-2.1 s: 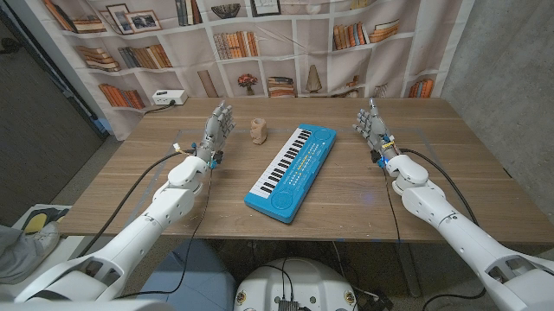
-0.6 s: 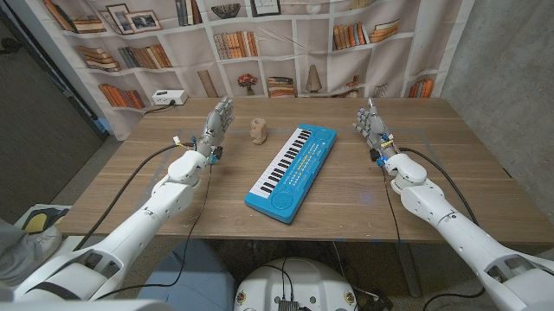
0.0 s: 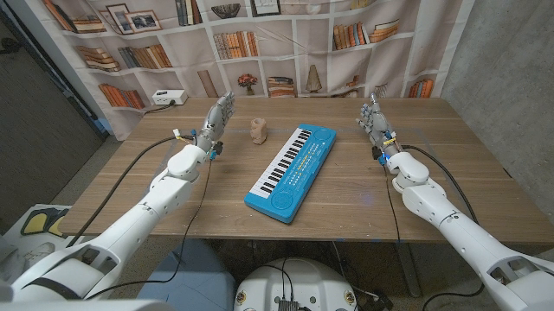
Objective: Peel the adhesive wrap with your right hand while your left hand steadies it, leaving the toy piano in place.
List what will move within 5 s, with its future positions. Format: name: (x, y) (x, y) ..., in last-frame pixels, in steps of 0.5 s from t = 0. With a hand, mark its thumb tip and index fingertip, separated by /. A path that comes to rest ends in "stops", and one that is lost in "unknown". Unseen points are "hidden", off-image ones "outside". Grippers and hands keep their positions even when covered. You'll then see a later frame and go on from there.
left robot hand: (230, 93)/(232, 96) (233, 92)/(233, 95) (234, 89)/(232, 93) (236, 88)/(233, 89) (245, 88)/(238, 86) (250, 89)/(243, 82) (255, 91)/(247, 81) (254, 93)/(250, 79) (255, 92)/(250, 76) (254, 90)/(248, 73) (252, 88)/(246, 74)

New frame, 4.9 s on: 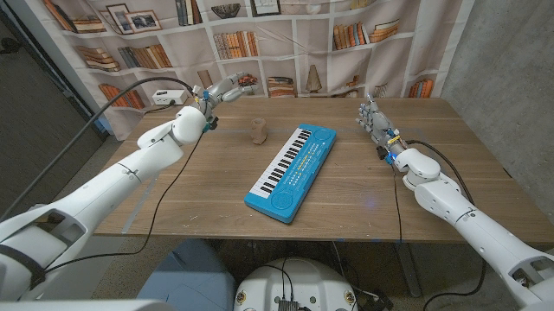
left robot hand: (252, 88)/(247, 73) (251, 89)/(245, 74) (251, 91)/(248, 73) (257, 88)/(252, 68) (262, 86)/(255, 63) (265, 87)/(259, 64) (266, 91)/(262, 68) (267, 96)/(264, 73) (268, 99)/(267, 77) (267, 101)/(267, 82) (266, 103)/(267, 85)

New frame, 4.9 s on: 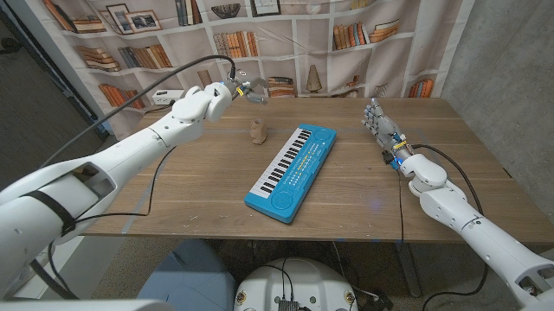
left robot hand: (266, 103)/(267, 85) (265, 105)/(265, 87) (265, 106)/(264, 89) (265, 109)/(264, 92) (263, 111)/(263, 95) (262, 112)/(262, 97) (261, 113)/(261, 100) (260, 115)/(260, 102) (260, 117)/(260, 104) stops

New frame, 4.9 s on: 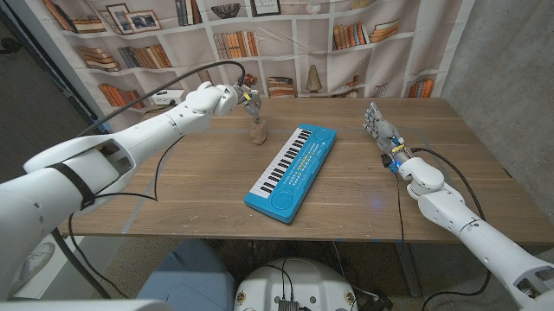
left robot hand: (259, 120)/(261, 108) (259, 122)/(261, 110) (261, 123)/(263, 112) (260, 123)/(262, 114) (260, 124)/(261, 115) (260, 124)/(261, 117) (260, 128)/(261, 120) (258, 129)/(260, 121) (257, 130)/(259, 123) stops

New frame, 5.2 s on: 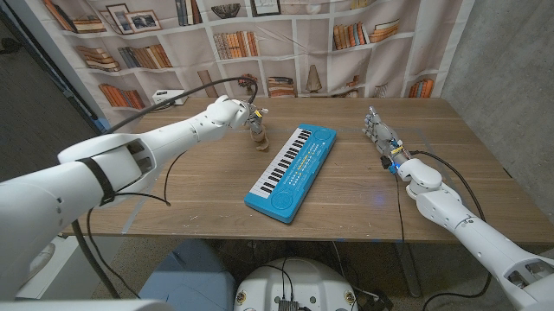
tan adhesive wrap roll: (260, 136) (260, 136) (260, 131) (261, 122) (261, 113) (261, 108) (258, 105) (254, 103) (251, 100) (249, 97) (248, 96)
left robot hand: (258, 134)/(261, 126) (257, 135)/(261, 127) (257, 130)/(262, 121) (258, 123)/(262, 112) (259, 115)/(262, 102) (257, 111)/(260, 97) (254, 109)/(256, 92) (249, 107)/(251, 88) (246, 106)/(247, 86) (244, 104)/(244, 84) (243, 104)/(242, 84)

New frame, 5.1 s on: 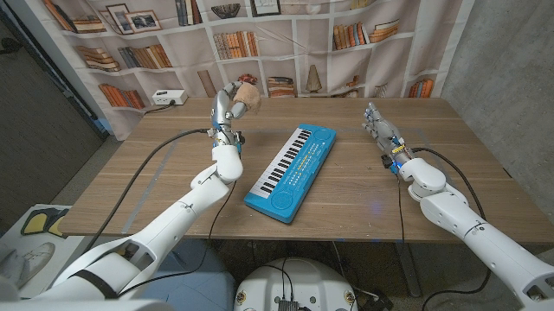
right robot hand: (370, 103)/(366, 110) (365, 105)/(363, 112) (358, 107)/(359, 111) (350, 108)/(354, 107) (341, 109)/(347, 103) (332, 111)/(341, 100) (325, 112)/(336, 96) (321, 113)/(334, 92) (315, 116)/(329, 91) (309, 119)/(324, 91) (303, 121)/(319, 92)

